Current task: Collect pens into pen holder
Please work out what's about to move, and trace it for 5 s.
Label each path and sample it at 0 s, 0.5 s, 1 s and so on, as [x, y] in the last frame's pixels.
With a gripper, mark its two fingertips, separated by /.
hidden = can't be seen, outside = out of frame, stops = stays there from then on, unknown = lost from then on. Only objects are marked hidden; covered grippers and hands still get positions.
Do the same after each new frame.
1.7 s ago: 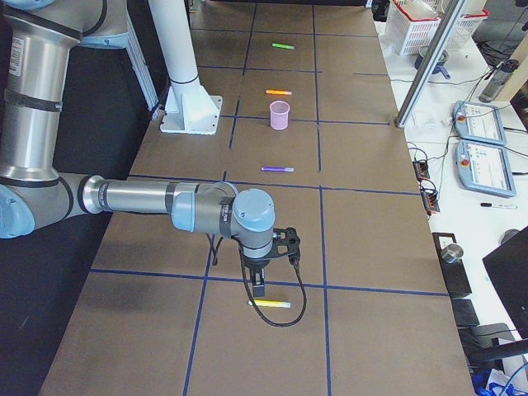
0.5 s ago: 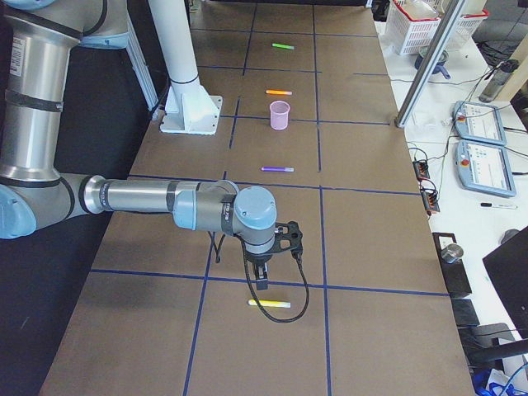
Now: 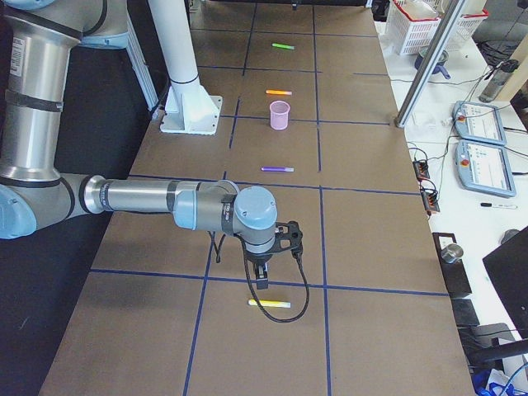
green highlighter pen: [283, 46] [283, 46] [283, 46] [283, 46] [283, 46] [283, 46] [284, 46] [285, 45] [290, 41] [297, 35] [301, 32]
robot's left gripper: [297, 8]/[293, 14] [296, 27]/[293, 34] [292, 39]/[289, 46] [289, 43]/[286, 49] [288, 45]/[284, 51] [287, 47]/[283, 53] [286, 50]/[284, 53] [286, 50]/[286, 51] [293, 46]/[292, 47] [301, 39]/[300, 40] [305, 34]/[304, 35]

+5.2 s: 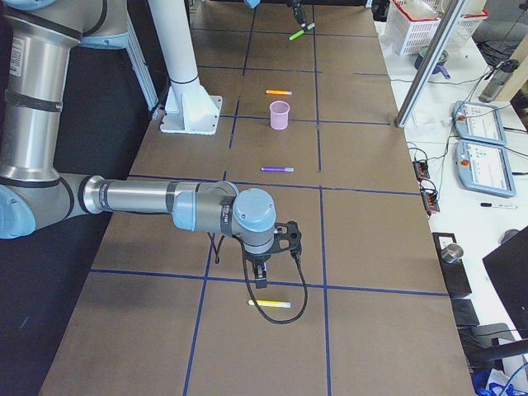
green highlighter pen: [302, 31] [297, 45] [292, 59] [290, 79] [288, 98] [281, 113] stops
robot's left gripper: [305, 34]/[305, 35] [306, 42]/[305, 43] [297, 60]/[296, 61] [291, 84]/[291, 85] [291, 97]/[291, 99] [290, 97]/[290, 101] [286, 88]/[285, 97] [280, 79]/[277, 88] [276, 73]/[275, 82] [277, 68]/[274, 78] [277, 68]/[275, 78]
robot's right gripper: [258, 250]/[261, 280] [258, 250]/[261, 280] [258, 251]/[261, 281] [258, 251]/[261, 281] [258, 251]/[261, 282] [257, 252]/[261, 282] [257, 252]/[261, 282] [258, 250]/[261, 280] [261, 248]/[262, 278] [269, 268]/[270, 297] [276, 283]/[277, 311]

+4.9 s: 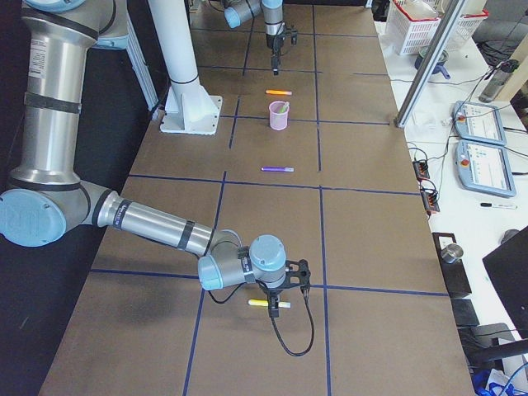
yellow highlighter pen: [270, 304] [270, 304] [270, 304] [270, 304] [270, 304] [275, 296] [284, 282] [293, 269] [301, 236] [308, 192] [315, 148]
robot's right gripper: [274, 281]/[275, 309] [277, 286]/[279, 312] [277, 288]/[278, 311] [274, 295]/[276, 313] [274, 300]/[275, 315] [274, 303]/[274, 313] [275, 304]/[275, 309] [294, 277]/[295, 282] [308, 236]/[309, 240] [321, 187]/[322, 191] [320, 145]/[321, 149]

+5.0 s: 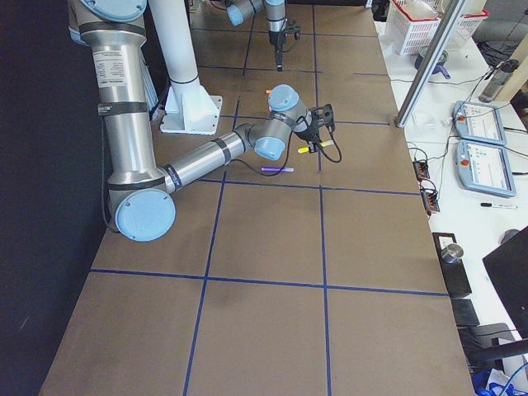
yellow highlighter pen: [315, 147] [305, 126] [294, 105] [287, 103] [282, 110] stops
robot's left gripper: [279, 64]/[278, 74] [278, 64]/[278, 74] [278, 65]/[278, 74] [278, 65]/[278, 75] [278, 65]/[278, 75] [278, 65]/[278, 75] [278, 65]/[278, 75] [280, 72]/[280, 82] [283, 82]/[283, 92] [284, 87]/[284, 98] [284, 89]/[284, 99]
robot's right gripper: [320, 144]/[320, 148] [308, 115]/[308, 118] [297, 96]/[297, 99] [288, 97]/[288, 100] [286, 99]/[287, 103] [288, 92]/[289, 107] [292, 95]/[292, 111] [292, 101]/[290, 117] [295, 107]/[294, 123] stops

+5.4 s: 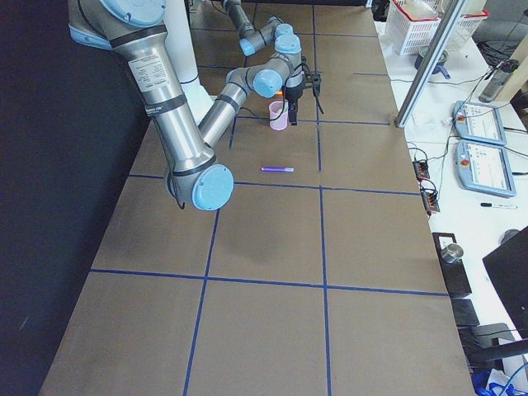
robot's left gripper: [284, 89]/[284, 99] [283, 90]/[283, 99] [282, 90]/[282, 99] [282, 92]/[282, 99] [282, 94]/[282, 98] [281, 95]/[281, 98] [281, 96]/[281, 98] [281, 95]/[281, 97] [288, 87]/[288, 89] [293, 75]/[292, 77] [290, 79]/[290, 80]

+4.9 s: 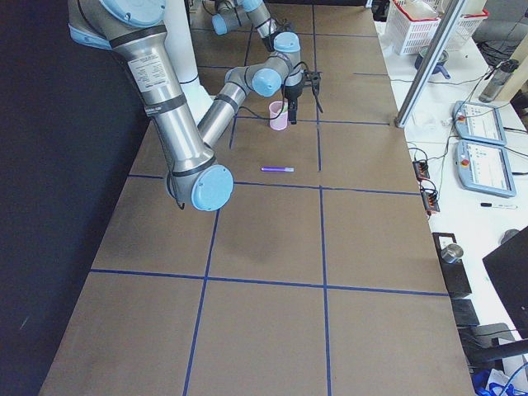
orange highlighter pen: hidden hidden hidden [285, 101] [282, 110] [280, 113] [280, 113] hidden hidden hidden hidden
robot's left gripper: [291, 77]/[290, 79] [292, 87]/[292, 88] [291, 96]/[290, 97] [289, 97]/[288, 101] [288, 89]/[282, 98] [281, 78]/[273, 88] [281, 66]/[276, 76] [279, 57]/[274, 67] stops
robot's right gripper: [295, 107]/[294, 124] [295, 107]/[294, 123] [295, 107]/[294, 124] [295, 108]/[294, 125] [295, 108]/[293, 125] [295, 109]/[293, 125] [293, 114]/[292, 130] [292, 121]/[292, 137] [294, 138]/[294, 154] [291, 152]/[290, 168] [286, 161]/[286, 176]

